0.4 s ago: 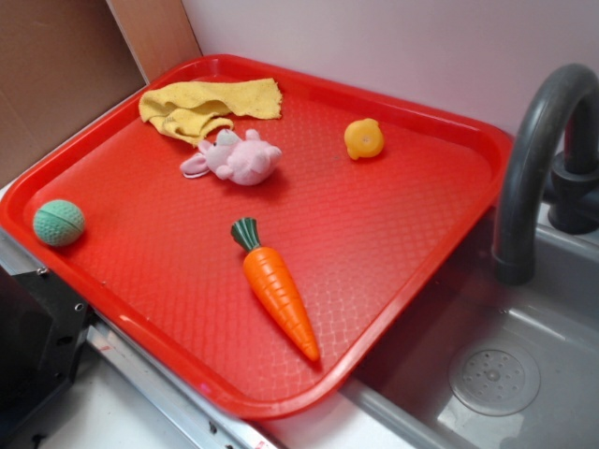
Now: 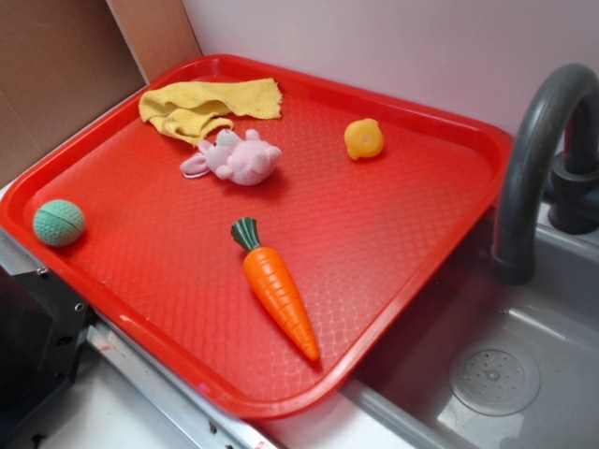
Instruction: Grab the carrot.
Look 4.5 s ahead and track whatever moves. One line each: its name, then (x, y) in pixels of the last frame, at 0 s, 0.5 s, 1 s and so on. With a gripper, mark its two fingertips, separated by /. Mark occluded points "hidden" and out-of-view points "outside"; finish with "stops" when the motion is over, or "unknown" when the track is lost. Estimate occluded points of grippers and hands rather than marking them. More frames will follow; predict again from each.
orange toy carrot: (276, 287) (276, 287) (276, 287) (276, 287) (276, 287) (277, 287) (281, 287) (285, 284) (244, 203) (160, 83)
black robot gripper: outside outside (101, 138)/(183, 55) (131, 176)/(214, 101) (181, 238)/(265, 176) (224, 291)/(306, 241) (241, 306)/(311, 265) (251, 300)/(300, 266) (211, 240)/(240, 189) (143, 138)/(139, 78)

